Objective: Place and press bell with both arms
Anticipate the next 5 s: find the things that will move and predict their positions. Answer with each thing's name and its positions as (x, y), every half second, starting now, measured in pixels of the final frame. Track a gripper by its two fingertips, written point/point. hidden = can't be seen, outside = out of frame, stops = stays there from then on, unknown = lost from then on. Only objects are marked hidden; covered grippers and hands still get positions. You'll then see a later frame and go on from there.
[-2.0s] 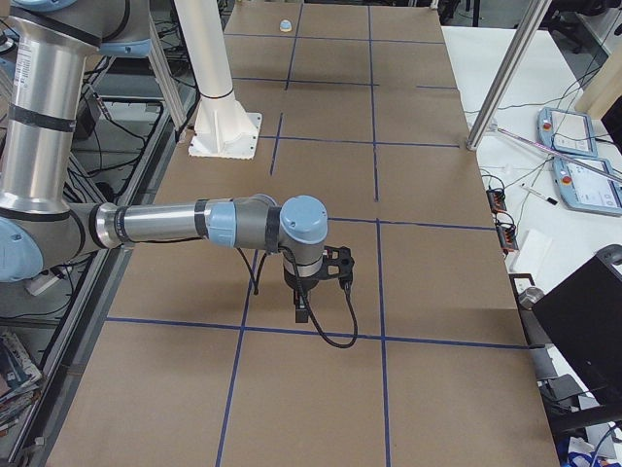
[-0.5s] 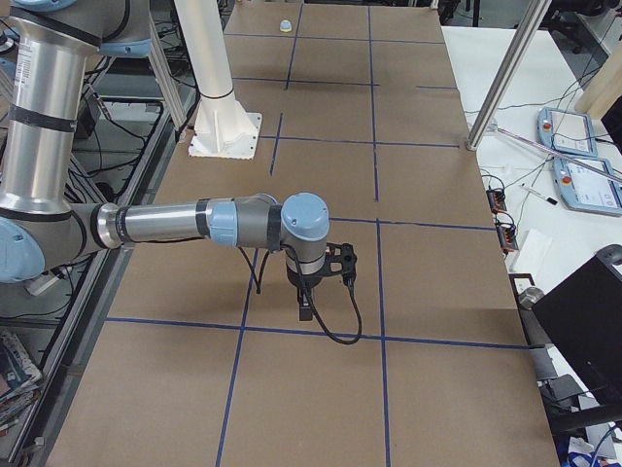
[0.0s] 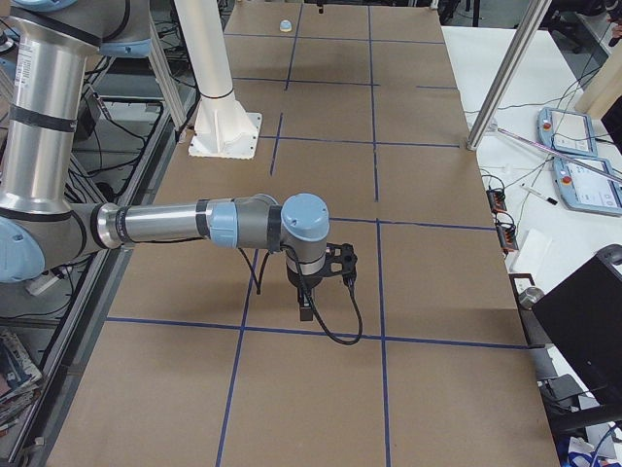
small light blue bell: (286, 26) (286, 26) (286, 26) (286, 26) (290, 25) (294, 24) (303, 23) (320, 23) (337, 28) (350, 42) (353, 70)
robot's left gripper: (321, 11)/(318, 19) (305, 22)/(301, 30) (294, 24)/(289, 32) (289, 25)/(283, 33) (287, 25)/(282, 33) (288, 28)/(284, 33) (302, 24)/(299, 28) (319, 25)/(316, 29) (336, 31)/(333, 36) (353, 40)/(352, 45) (356, 68)/(355, 75)

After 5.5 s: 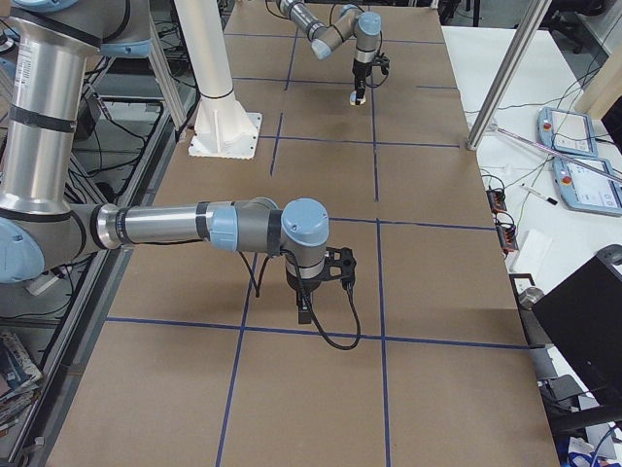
small light blue bell: (357, 98) (359, 120) (361, 135) stops
robot's left gripper: (357, 102)/(358, 111) (360, 126)/(362, 136) (357, 132)/(360, 143) (358, 127)/(361, 141) (361, 96)/(361, 109) (359, 50)/(355, 60) (349, 14)/(345, 24) outside/(334, 2) outside outside outside
robot's right gripper: (304, 284)/(305, 318) (304, 286)/(305, 319) (303, 287)/(304, 321) (304, 287)/(304, 321) (304, 287)/(305, 320) (304, 286)/(305, 320) (304, 284)/(305, 318) (304, 284)/(305, 318) (304, 284)/(305, 318) (305, 282)/(306, 316) (328, 253)/(332, 284)

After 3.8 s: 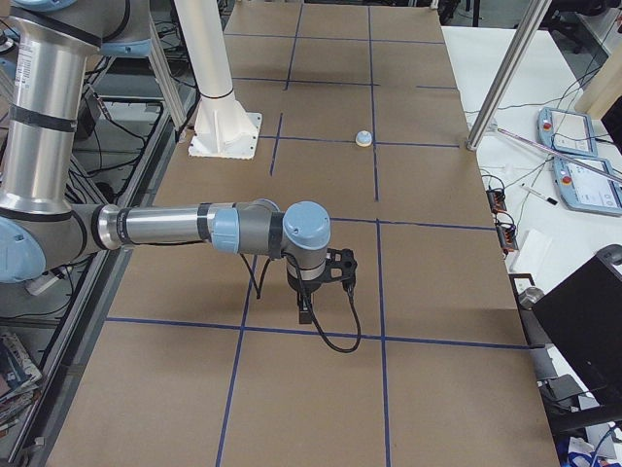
robot's right gripper: (304, 284)/(305, 318) (304, 283)/(305, 317) (317, 269)/(320, 302) (349, 205)/(353, 231) (354, 145)/(355, 165) (365, 121)/(364, 138) (367, 121)/(367, 133) (364, 132)/(364, 132) (362, 135)/(362, 135) (365, 129)/(365, 129) (379, 122)/(378, 125)

